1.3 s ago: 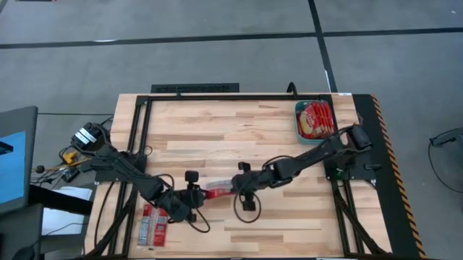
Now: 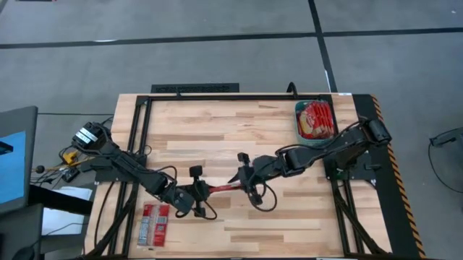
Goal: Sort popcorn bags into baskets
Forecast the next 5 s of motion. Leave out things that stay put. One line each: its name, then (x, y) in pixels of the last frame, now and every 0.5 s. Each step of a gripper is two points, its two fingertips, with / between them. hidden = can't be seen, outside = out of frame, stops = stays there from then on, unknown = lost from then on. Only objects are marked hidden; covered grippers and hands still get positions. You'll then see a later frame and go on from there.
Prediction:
red popcorn bag: (225, 188) (241, 167) (257, 147) (273, 126) (308, 105) (304, 109) (305, 116) stops
red popcorn bag: (153, 225) (153, 225) (153, 225) (153, 225) (153, 225) (153, 225) (153, 225) (153, 225) (153, 225) (163, 220) (179, 211)
robot's left gripper: (218, 189)/(218, 189) (220, 187)/(220, 187) (221, 182)/(221, 182) (212, 152)/(217, 160) (211, 153)/(216, 161) (211, 150)/(216, 158) (211, 150)/(216, 158) (209, 156)/(213, 164) (177, 196)/(180, 204) (157, 224)/(162, 230) (157, 223)/(158, 223)
robot's right gripper: (231, 190)/(229, 184) (227, 192)/(225, 179) (228, 182)/(228, 181) (270, 131)/(270, 131) (311, 107)/(311, 107) (308, 110)/(308, 110) (306, 115)/(308, 115) (306, 110)/(314, 110) (293, 112)/(300, 109) (285, 120)/(289, 117) (283, 121)/(286, 118)

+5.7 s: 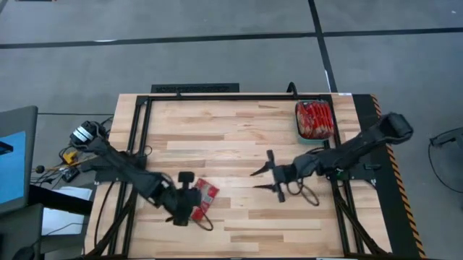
red popcorn bag: (202, 199) (201, 199) (202, 199) (205, 195) (206, 189) (208, 186) (206, 178) (214, 174) (242, 151) (284, 126) (298, 112)
robot's left gripper: (198, 200)/(198, 200) (191, 211)/(191, 213) (195, 209)/(191, 223) (195, 204)/(195, 205) (204, 195)/(204, 195) (206, 179)/(206, 179) (208, 175)/(208, 175) (203, 179)/(203, 179) (189, 162)/(192, 168) (199, 157)/(201, 161) (209, 154)/(210, 158)
robot's right gripper: (254, 185)/(252, 174) (238, 189)/(236, 174) (238, 187)/(236, 173) (238, 188)/(236, 174) (232, 201)/(228, 187) (219, 197)/(217, 183) (211, 180)/(213, 171) (216, 177)/(216, 176) (246, 154)/(247, 153) (288, 118)/(288, 118) (299, 113)/(300, 112)

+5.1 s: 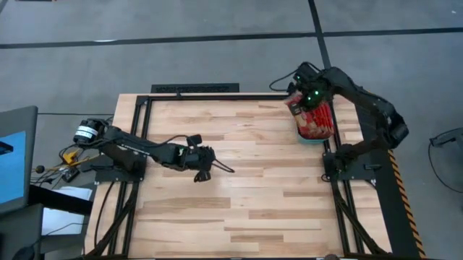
red popcorn bag: (300, 110) (301, 114) (303, 118) stops
robot's right gripper: (303, 112)/(303, 111) (314, 116)/(315, 116) (319, 118)/(320, 118) (313, 117)/(314, 116) (314, 119)/(315, 119) (306, 122)/(308, 121) (307, 115)/(314, 112) (295, 107)/(295, 107) (297, 109)/(297, 108) (299, 113)/(299, 113) (298, 113)/(298, 112)

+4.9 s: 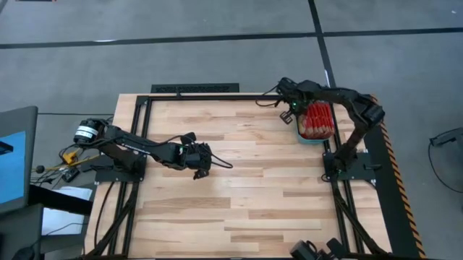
robot's left gripper: (205, 149)/(207, 153) (205, 147)/(207, 151) (212, 143)/(213, 147) (191, 130)/(193, 135) (187, 133)/(189, 138) (184, 135)/(186, 139) (177, 136)/(179, 140) (181, 147)/(181, 147) (180, 145)/(180, 145) (182, 149)/(182, 149) (182, 149)/(182, 149)
robot's right gripper: (298, 115)/(298, 114) (295, 104)/(299, 102) (264, 127)/(265, 125) (271, 150)/(271, 150) (284, 149)/(284, 148) (288, 150)/(288, 150) (291, 154)/(291, 154) (290, 153)/(290, 153) (295, 152)/(295, 152) (292, 156)/(291, 155) (289, 158)/(288, 156)

